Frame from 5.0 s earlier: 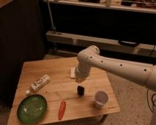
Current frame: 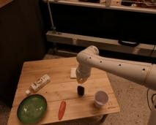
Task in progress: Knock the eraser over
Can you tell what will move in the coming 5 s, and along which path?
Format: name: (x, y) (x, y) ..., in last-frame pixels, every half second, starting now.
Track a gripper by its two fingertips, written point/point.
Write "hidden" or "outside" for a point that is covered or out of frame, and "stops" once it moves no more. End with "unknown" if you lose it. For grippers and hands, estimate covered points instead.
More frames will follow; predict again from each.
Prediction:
robot's right gripper: (80, 82)/(79, 82) (80, 82)/(79, 82) (80, 82)/(79, 82) (80, 82)/(79, 82) (82, 83)/(78, 82) (86, 82)/(77, 80) (79, 85)/(78, 85) (80, 83)/(79, 82) (80, 83)/(79, 83) (80, 83)/(79, 83) (86, 85)/(78, 83)

